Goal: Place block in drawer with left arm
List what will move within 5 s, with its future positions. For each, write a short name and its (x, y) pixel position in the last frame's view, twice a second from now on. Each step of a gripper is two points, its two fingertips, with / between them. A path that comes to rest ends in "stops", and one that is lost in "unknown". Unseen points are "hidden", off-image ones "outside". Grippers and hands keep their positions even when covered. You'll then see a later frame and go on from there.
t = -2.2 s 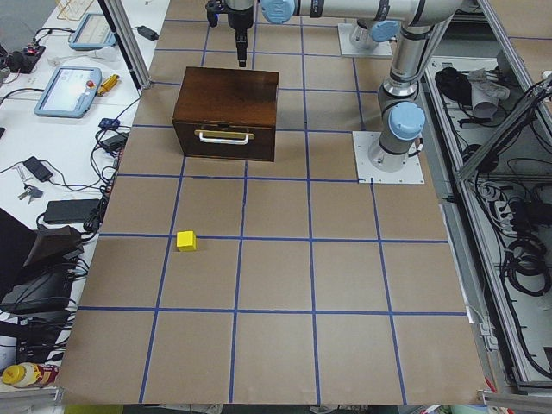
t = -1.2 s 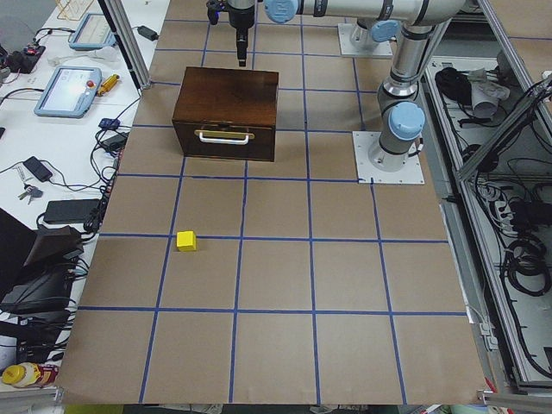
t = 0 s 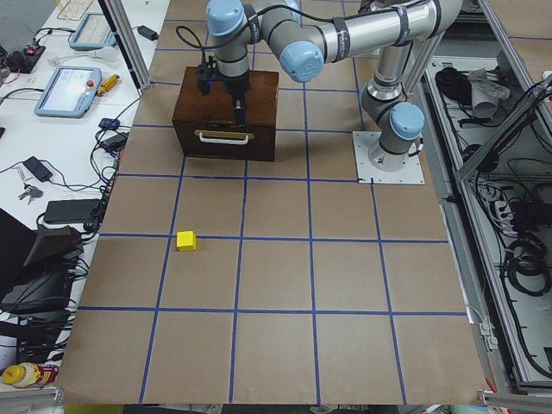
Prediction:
wooden drawer with white handle: (225, 123) (225, 123) (225, 123) (225, 123) (225, 123) (225, 123) (225, 124) (225, 129) (224, 133) (224, 139) (223, 146)
robot's left gripper: (243, 131)/(242, 108) (252, 165)/(250, 140) (228, 179)/(229, 153) (211, 169)/(215, 143) (216, 162)/(219, 138) (219, 160)/(223, 135) (221, 164)/(224, 140) (222, 168)/(224, 144) (225, 181)/(227, 157) (230, 197)/(230, 172) (236, 209)/(234, 183)

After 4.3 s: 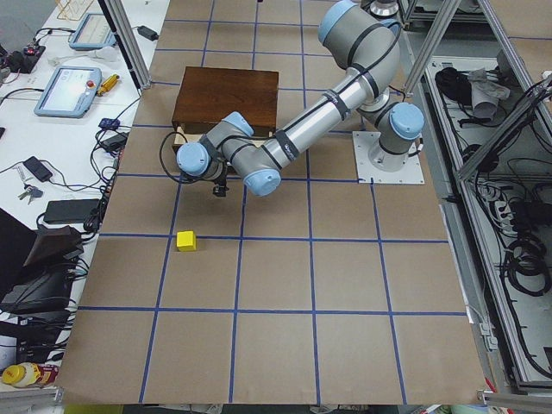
wooden drawer with white handle: (224, 135) (223, 143) (222, 151) stops
robot's left gripper: (228, 189)/(228, 165) (234, 205)/(233, 180) (237, 211)/(235, 185) (234, 208)/(233, 181) (246, 183)/(245, 155) (266, 150)/(265, 123) (260, 102)/(260, 80) (251, 75)/(253, 57) (247, 71)/(249, 55) (245, 73)/(249, 57) (241, 97)/(249, 81)

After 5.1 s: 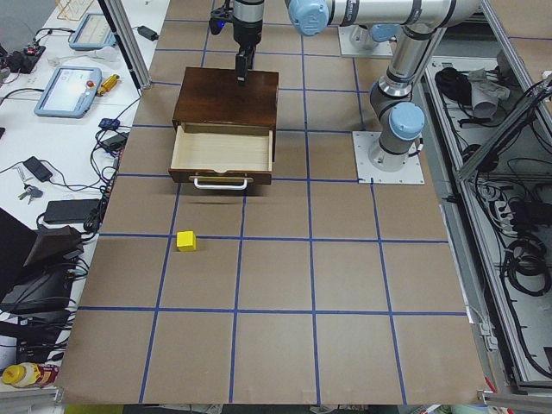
robot's left gripper: (240, 106)/(249, 89) (232, 163)/(248, 143) (199, 199)/(226, 182) (181, 223)/(211, 214) (175, 233)/(203, 227) (175, 236)/(202, 231) (174, 238)/(201, 235) (174, 239)/(200, 236) (175, 241)/(200, 238) stops

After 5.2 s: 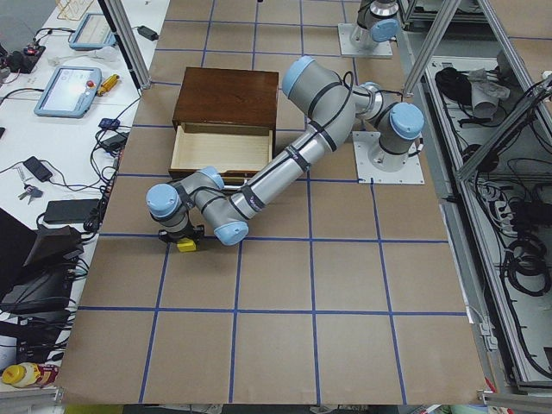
yellow block: (185, 242) (185, 242) (185, 242) (186, 237) (187, 231) (188, 223) (204, 184) (220, 150) (225, 152) (227, 156) (229, 159)
robot's left gripper: (180, 243)/(198, 240) (181, 243)/(196, 241) (181, 243)/(196, 241) (181, 243)/(196, 241) (180, 238)/(196, 236) (188, 209)/(205, 208) (211, 176)/(228, 174) (216, 150)/(231, 150) (221, 154)/(236, 154) (215, 145)/(240, 145) (228, 118)/(256, 113)

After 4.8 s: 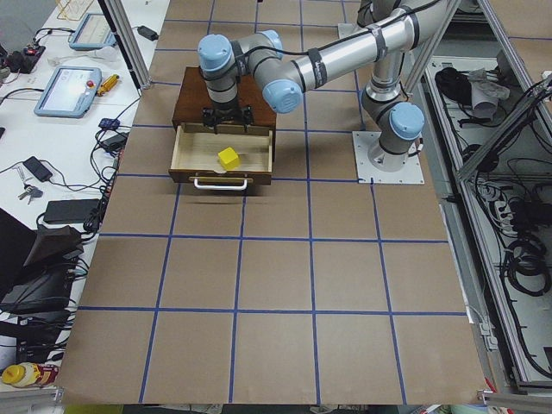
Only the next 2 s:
robot's left gripper: (221, 128)/(248, 125) (241, 106)/(266, 95) (246, 87)/(260, 69) (247, 67)/(253, 49) (251, 66)/(252, 49)

